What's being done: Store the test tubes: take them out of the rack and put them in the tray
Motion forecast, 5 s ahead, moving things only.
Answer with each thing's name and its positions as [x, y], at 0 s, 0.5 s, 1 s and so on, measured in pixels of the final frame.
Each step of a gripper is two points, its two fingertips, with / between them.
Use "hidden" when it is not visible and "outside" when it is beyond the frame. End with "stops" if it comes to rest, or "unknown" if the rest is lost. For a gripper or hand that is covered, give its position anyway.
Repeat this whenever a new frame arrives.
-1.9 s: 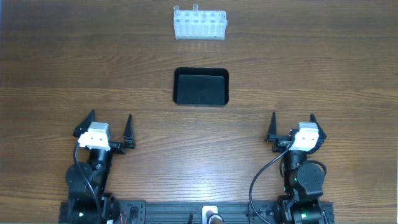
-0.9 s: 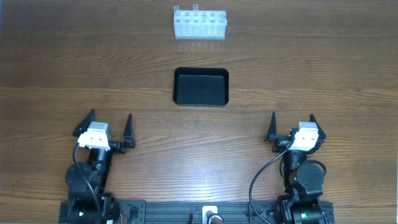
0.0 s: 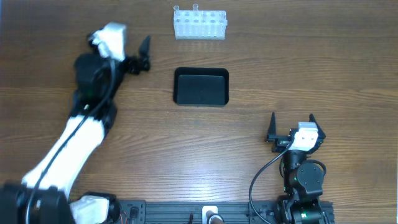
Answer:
clear test tube: [178, 19] [178, 19] [178, 19] hidden hidden hidden hidden hidden hidden [181, 51] [181, 67]
left gripper: [109, 27]/[149, 35] [151, 0]/[184, 8] [162, 1]/[188, 7] [170, 5]/[187, 9] [174, 8]/[185, 10] [177, 10]/[183, 11] [178, 10]/[183, 11] [180, 9]/[185, 10] [179, 26]/[184, 27] [179, 42]/[184, 43] [179, 57]/[185, 58]

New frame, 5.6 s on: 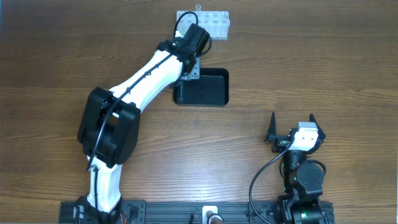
left gripper: [180, 75]/[186, 77] [177, 59]/[192, 62] [180, 0]/[198, 4] [190, 0]/[206, 5] [192, 0]/[208, 4] [191, 0]/[207, 3] [188, 0]/[205, 2] [193, 4]/[206, 7] [196, 7]/[201, 9] stops

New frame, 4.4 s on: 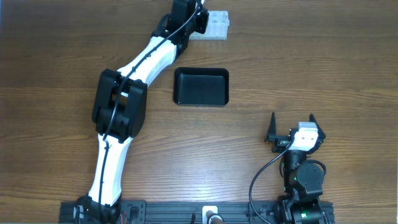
clear test tube: hidden hidden hidden hidden [195, 73] [192, 83] [192, 88] [198, 90] stops
left gripper: [197, 9]/[202, 10] [197, 9]/[202, 10] [189, 2]/[194, 3] [189, 13]/[195, 14] [194, 63]/[199, 64] [192, 73]/[197, 74] [189, 76]/[196, 78] [174, 73]/[193, 76] [123, 62]/[155, 65] [72, 52]/[117, 54] [74, 85]/[117, 87]

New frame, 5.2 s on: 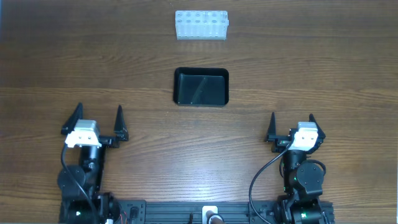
left gripper: [80, 103]/[120, 105] [93, 110]/[129, 113] stops
right gripper: [273, 112]/[311, 114] [273, 112]/[311, 114] [273, 112]/[311, 114] [273, 112]/[311, 114] [273, 112]/[311, 114] [274, 108]/[312, 109] [257, 87]/[299, 84] [221, 60]/[262, 56] [182, 32]/[220, 29] [187, 19]/[225, 16] [188, 15]/[225, 12]

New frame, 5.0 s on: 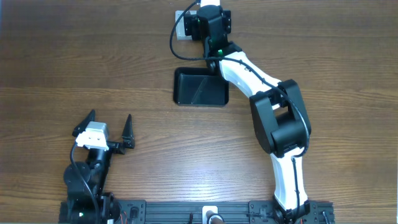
right gripper: [188, 15]/[225, 12] [195, 18]/[218, 16] [200, 18]/[214, 17] [205, 19]/[210, 18] [205, 19]/[210, 18] [205, 19]/[210, 18] [209, 11]/[214, 11] [211, 11]/[217, 11] [204, 40]/[209, 40] [197, 68]/[202, 69] [193, 77]/[200, 77]

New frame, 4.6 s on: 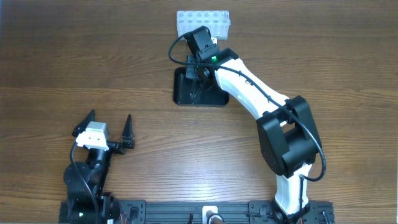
right gripper: [195, 74]/[201, 75] [192, 78]/[200, 77] [186, 67]/[214, 62] [199, 24]/[238, 21] [208, 15]/[247, 14] [215, 16]/[248, 16] [220, 18]/[242, 18] [225, 20]/[237, 20] [228, 21]/[233, 21] [226, 20]/[231, 20] [225, 14]/[231, 13]

